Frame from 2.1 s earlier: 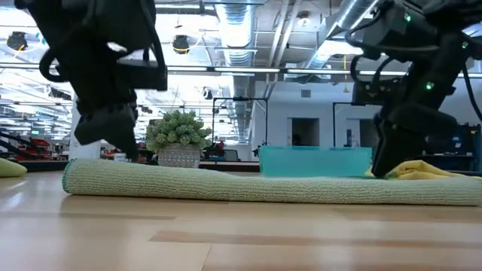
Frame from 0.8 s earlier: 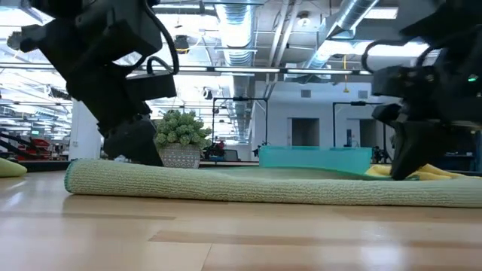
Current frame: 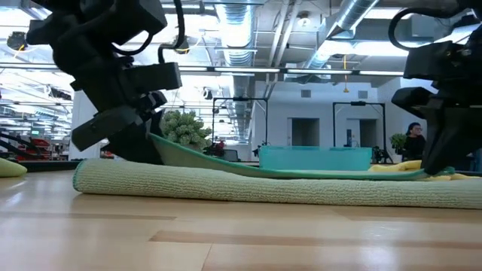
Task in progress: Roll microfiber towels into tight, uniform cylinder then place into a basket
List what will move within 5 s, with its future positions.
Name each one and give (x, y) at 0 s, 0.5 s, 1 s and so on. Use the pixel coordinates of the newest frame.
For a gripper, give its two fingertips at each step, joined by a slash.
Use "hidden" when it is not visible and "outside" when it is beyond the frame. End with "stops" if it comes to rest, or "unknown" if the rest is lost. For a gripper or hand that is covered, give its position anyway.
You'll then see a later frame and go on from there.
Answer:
light green microfiber towel: (285, 179) (285, 179) (270, 173) (270, 176) (270, 180) (270, 182) (270, 182) (267, 182) (256, 183) (245, 183) (238, 184)
robot's left gripper: (168, 161)/(162, 174) (160, 165)/(159, 167) (159, 160)/(159, 160) (162, 159)/(162, 160) (161, 158)/(165, 163) (148, 149)/(154, 155) (157, 156)/(161, 162) (152, 154)/(157, 160) (139, 179)/(139, 184) (152, 148)/(153, 153) (117, 172)/(116, 180)
robot's right gripper: (431, 172)/(430, 172) (428, 171)/(426, 171) (386, 150)/(386, 150) (376, 163)/(376, 162) (371, 166)/(371, 165) (363, 163)/(363, 162) (364, 163)/(364, 161) (363, 153)/(361, 149) (405, 195)/(391, 192) (381, 134)/(367, 136) (420, 200)/(418, 200)

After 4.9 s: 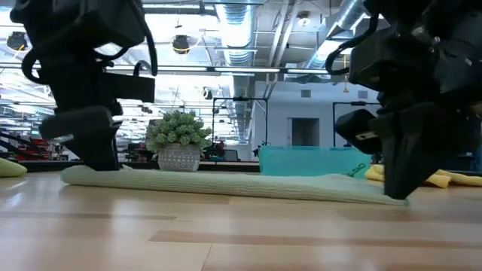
light green microfiber towel: (236, 184) (246, 183) (256, 183) (281, 190) (306, 196) (323, 202) (309, 204) (294, 198) (251, 191) (226, 189) (222, 189)
robot's left gripper: (111, 177)/(109, 184) (136, 157)/(136, 163) (128, 172)/(126, 180) (155, 151)/(157, 157) (157, 153)/(163, 159) (173, 167)/(178, 170) (186, 159)/(192, 164) (193, 174)/(191, 178) (197, 156)/(199, 162) (156, 175)/(144, 178) (137, 190)/(125, 194)
robot's right gripper: (406, 203)/(405, 203) (351, 129)/(347, 129) (362, 192)/(360, 191) (353, 168)/(352, 168) (356, 157)/(354, 158) (383, 194)/(379, 193) (338, 145)/(336, 145) (304, 190)/(304, 190) (305, 166)/(304, 165) (322, 149)/(320, 149) (328, 143)/(325, 144)

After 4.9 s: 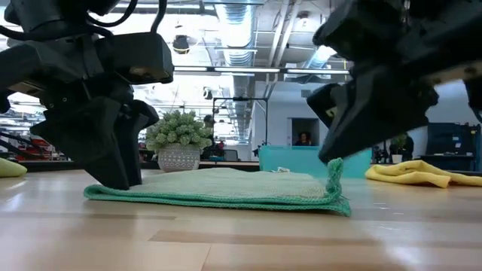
light green microfiber towel: (222, 189) (222, 189) (222, 189) (257, 188) (309, 187) stops
robot's left gripper: (135, 192)/(123, 196) (145, 186)/(134, 189) (192, 131)/(183, 130) (108, 175)/(99, 182) (195, 129)/(185, 131) (217, 111)/(209, 111) (222, 111)/(216, 112) (236, 102)/(233, 104) (241, 101)/(239, 102) (248, 92)/(247, 93) (264, 109)/(267, 111)
robot's right gripper: (331, 160)/(328, 160) (381, 207)/(377, 207) (360, 146)/(357, 146) (367, 205)/(364, 205) (367, 112)/(362, 112) (367, 166)/(346, 162) (368, 163)/(327, 157) (376, 140)/(341, 140) (357, 172)/(326, 166) (366, 152)/(325, 148) (336, 127)/(307, 128)

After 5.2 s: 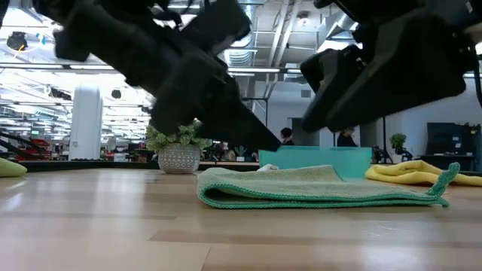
light green microfiber towel: (309, 187) (309, 188) (311, 188) (321, 184) (328, 181) (326, 181) (325, 181) (319, 183) (315, 181) (311, 183) (305, 185)
robot's left gripper: (275, 141)/(279, 147) (272, 159)/(277, 163) (258, 178)/(262, 185) (257, 184)/(256, 193) (243, 174)/(228, 191) (265, 161)/(258, 174) (259, 164)/(260, 166) (221, 192)/(221, 193) (215, 196)/(215, 197) (214, 197)/(214, 197) (196, 172)/(197, 175)
robot's right gripper: (335, 127)/(308, 129) (314, 205)/(290, 192) (296, 212)/(289, 207) (327, 167)/(320, 167) (307, 185)/(303, 187) (304, 186)/(301, 188) (304, 185)/(300, 186) (298, 174)/(290, 178) (340, 125)/(327, 129) (349, 170)/(345, 170) (363, 203)/(361, 202)

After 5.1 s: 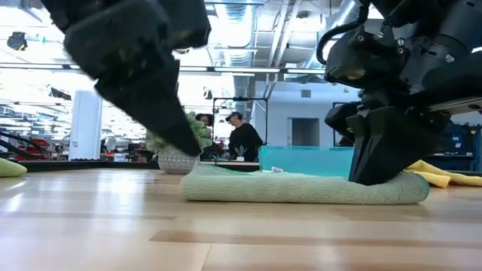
robot's left gripper: (195, 156)/(198, 158) (215, 190)/(218, 194) (210, 197)/(210, 198) (209, 198)/(209, 199) (209, 189)/(211, 195) (243, 141)/(241, 148) (246, 190)/(243, 209) (240, 206)/(238, 212) (240, 200)/(240, 205) (258, 170)/(253, 192) (247, 198)/(242, 218)
robot's right gripper: (363, 207)/(361, 206) (363, 196)/(360, 195) (375, 186)/(365, 184) (326, 171)/(305, 167) (307, 198)/(301, 194) (310, 195)/(308, 194) (313, 196)/(310, 195) (327, 195)/(306, 187) (317, 199)/(304, 189) (320, 201)/(315, 199) (328, 203)/(323, 202)

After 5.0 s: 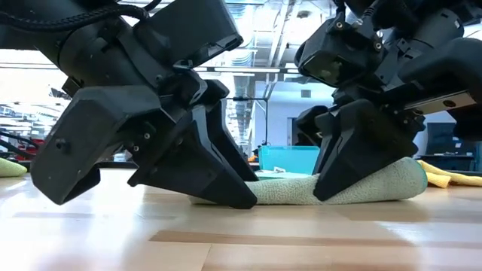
light green microfiber towel: (309, 185) (319, 185) (325, 186) (325, 187) (327, 188) stops
robot's left gripper: (247, 198)/(242, 218) (242, 201)/(242, 202) (245, 209)/(245, 209) (250, 208)/(250, 208) (251, 207)/(251, 207) (251, 207)/(251, 207) (246, 178)/(247, 183) (284, 130)/(283, 143) (304, 160)/(307, 174) (307, 196)/(310, 221) (292, 221)/(293, 225)
robot's right gripper: (328, 203)/(323, 202) (348, 182)/(342, 182) (370, 161)/(347, 161) (332, 181)/(313, 173) (343, 191)/(321, 183) (352, 194)/(323, 186) (347, 195)/(342, 194) (347, 196)/(342, 196) (345, 196)/(342, 195) (345, 195)/(342, 195) (349, 197)/(341, 196)

